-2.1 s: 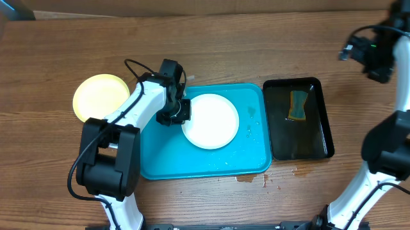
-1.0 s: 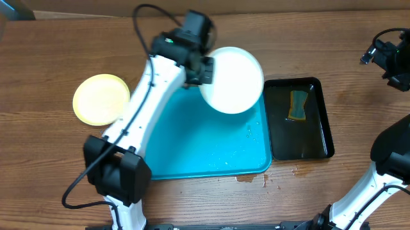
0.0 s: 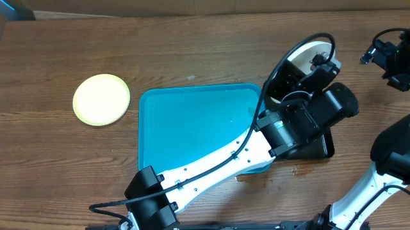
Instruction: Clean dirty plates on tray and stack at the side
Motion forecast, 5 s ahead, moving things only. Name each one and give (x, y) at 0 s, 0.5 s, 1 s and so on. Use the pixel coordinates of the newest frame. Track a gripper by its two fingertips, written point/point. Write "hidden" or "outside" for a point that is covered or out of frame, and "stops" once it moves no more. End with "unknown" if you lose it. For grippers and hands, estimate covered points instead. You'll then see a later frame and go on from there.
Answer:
white plate: (302, 69) (302, 54) (287, 74) (237, 78) (132, 78) (94, 84) (100, 96) stops
robot's left gripper: (282, 60)/(282, 60) (286, 45)/(286, 45) (270, 75)/(270, 75) (198, 71)/(198, 71) (97, 86)/(97, 86) (61, 96)/(62, 96) (70, 109)/(78, 101) (88, 98)/(110, 81) stops
robot's right gripper: (362, 64)/(389, 84) (362, 64)/(389, 84) (363, 63)/(389, 83) (363, 63)/(389, 83) (363, 63)/(389, 83) (363, 63)/(389, 83) (363, 63)/(389, 83) (363, 63)/(389, 83) (363, 63)/(389, 83) (362, 62)/(388, 82) (346, 30)/(384, 46)

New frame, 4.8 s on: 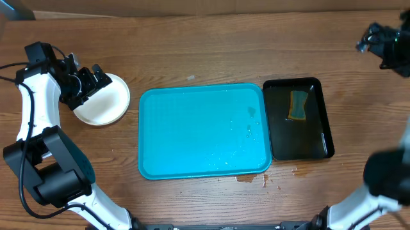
robot's left gripper: (89, 97)/(111, 80) (89, 97)/(112, 81) (90, 97)/(111, 81) (90, 97)/(112, 81) (90, 97)/(112, 81) (90, 97)/(112, 81) (90, 97)/(112, 81) (90, 97)/(112, 81) (90, 97)/(112, 81) (95, 77)/(122, 64) (99, 68)/(138, 67)
robot's right gripper: (358, 45)/(389, 64) (324, 52)/(370, 55) (368, 120)/outside (322, 131)/(369, 120) (303, 127)/(340, 120) (296, 131)/(329, 127) stops

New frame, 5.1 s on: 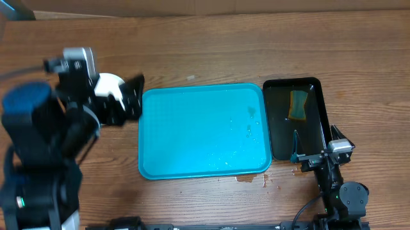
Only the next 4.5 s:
robot's left gripper: (102, 78)/(142, 79) (125, 137)/(159, 141) (95, 124)/(137, 131) (104, 128)/(138, 126) (115, 135)/(149, 135) stops

